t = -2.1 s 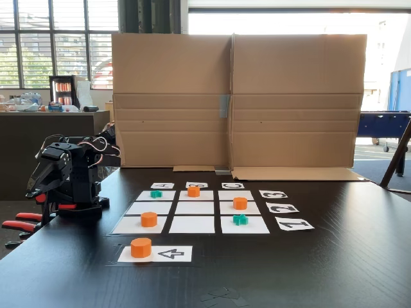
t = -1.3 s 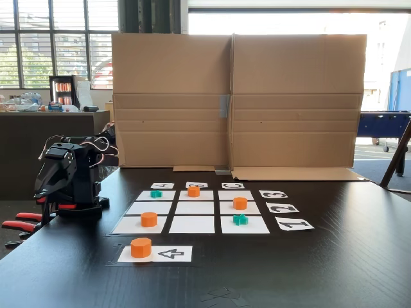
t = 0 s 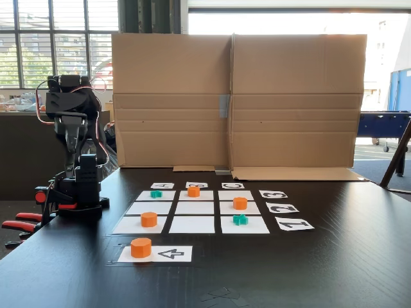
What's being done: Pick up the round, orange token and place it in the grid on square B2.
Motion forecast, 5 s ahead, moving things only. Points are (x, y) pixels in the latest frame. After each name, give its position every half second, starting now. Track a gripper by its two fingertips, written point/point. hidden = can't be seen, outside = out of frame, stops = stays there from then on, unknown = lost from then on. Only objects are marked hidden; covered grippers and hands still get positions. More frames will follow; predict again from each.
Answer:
round orange token: (141, 248) (141, 248) (141, 248) (141, 248) (141, 248) (141, 248) (141, 248) (138, 244) (131, 214) (138, 180) (177, 156)
black robot gripper: (69, 177)/(71, 152) (88, 197)/(109, 178) (114, 218)/(147, 205) (128, 237)/(164, 228) (132, 243)/(168, 241) (134, 244)/(163, 246) (135, 245)/(149, 252) (133, 241)/(146, 247) (125, 212)/(138, 216) (130, 180)/(145, 179) (169, 161)/(185, 152)

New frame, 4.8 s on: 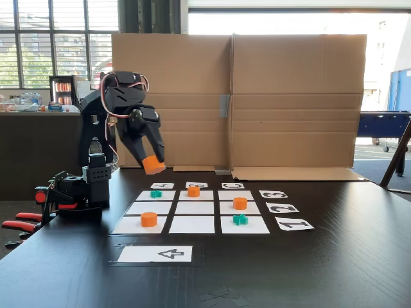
round orange token: (153, 165) (200, 152) (197, 183) (195, 197) (193, 203) stops
black robot gripper: (145, 169)/(161, 162) (192, 158)/(209, 149) (189, 185)/(206, 182) (187, 198)/(204, 198) (185, 203)/(201, 203) (177, 205)/(220, 198) (164, 174)/(180, 167) (104, 161)/(105, 155) (25, 178)/(27, 171) (22, 193)/(24, 187) (22, 193)/(24, 187)

